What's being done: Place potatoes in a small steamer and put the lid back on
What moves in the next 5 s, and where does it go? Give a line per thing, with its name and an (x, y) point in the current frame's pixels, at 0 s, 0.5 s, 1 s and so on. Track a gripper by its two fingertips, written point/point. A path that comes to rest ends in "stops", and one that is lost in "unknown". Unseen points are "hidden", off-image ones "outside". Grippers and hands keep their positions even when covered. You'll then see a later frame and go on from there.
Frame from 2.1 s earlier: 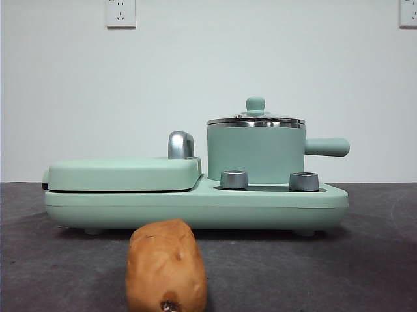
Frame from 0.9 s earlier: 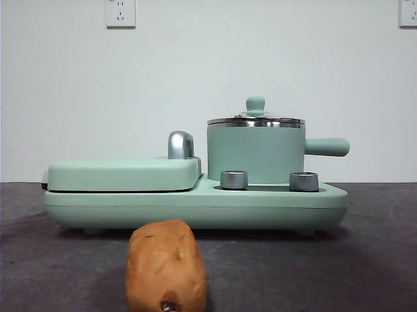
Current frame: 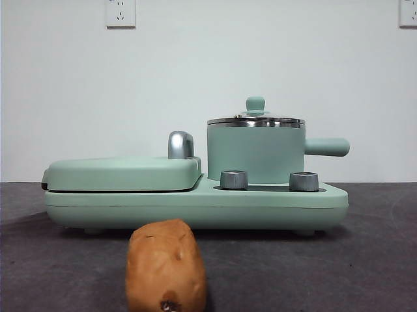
glass lid with green knob: (256, 114) (256, 114) (256, 114) (256, 114) (256, 114) (256, 114) (256, 114) (256, 114) (257, 106) (241, 68) (178, 37)
left gripper: outside outside (50, 9)/(89, 0) (120, 29)/(161, 0) (191, 60)/(231, 27) (235, 88)/(278, 71) (242, 107)/(281, 97) (245, 111)/(276, 104) (248, 100)/(268, 97) (232, 58)/(251, 55) (170, 26)/(189, 25)

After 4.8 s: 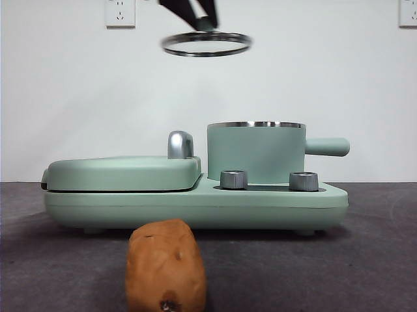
glass lid with green knob: (207, 40) (144, 32) (114, 29) stops
orange-brown potato: (166, 268) (166, 268) (166, 268) (166, 266) (171, 232) (183, 148) (224, 81) (253, 86) (251, 118) (257, 133) hidden
left gripper: (198, 30)/(216, 27) (137, 21)/(155, 21) (107, 18)/(125, 16) (106, 18)/(124, 17) stops
right gripper: outside (259, 13)/(324, 63) (141, 147)/(236, 172) (92, 252)/(208, 247) (121, 244)/(201, 232) (154, 169)/(204, 157) (205, 91)/(238, 86) (237, 94)/(266, 92) (235, 124)/(263, 123) (243, 140)/(269, 139) (250, 132)/(280, 132)

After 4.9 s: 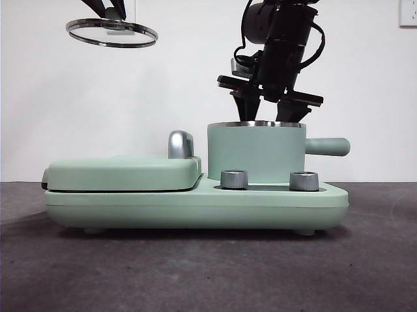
glass lid with green knob: (111, 31) (111, 31) (113, 32) (128, 32) (172, 35) (219, 60) (240, 80) (255, 100) (257, 111) stops
left gripper: (105, 18)/(125, 19) (104, 18)/(124, 20) (106, 18)/(126, 20) (121, 18)/(141, 19) (164, 18)/(185, 20) (209, 43)/(231, 43) (231, 68)/(252, 66) (246, 92)/(267, 89) (248, 107)/(268, 105) stops
right gripper: (248, 144)/(276, 143) (258, 84)/(297, 91) (265, 37)/(313, 50) outside outside outside outside outside outside outside outside

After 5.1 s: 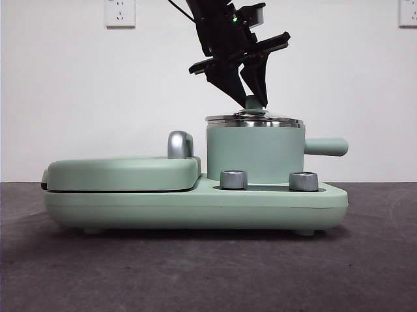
left gripper: (246, 109)/(266, 107) (246, 109)/(266, 107) (246, 109)/(266, 106) (244, 109)/(268, 105) (191, 55)/(236, 38) outside outside outside outside outside outside

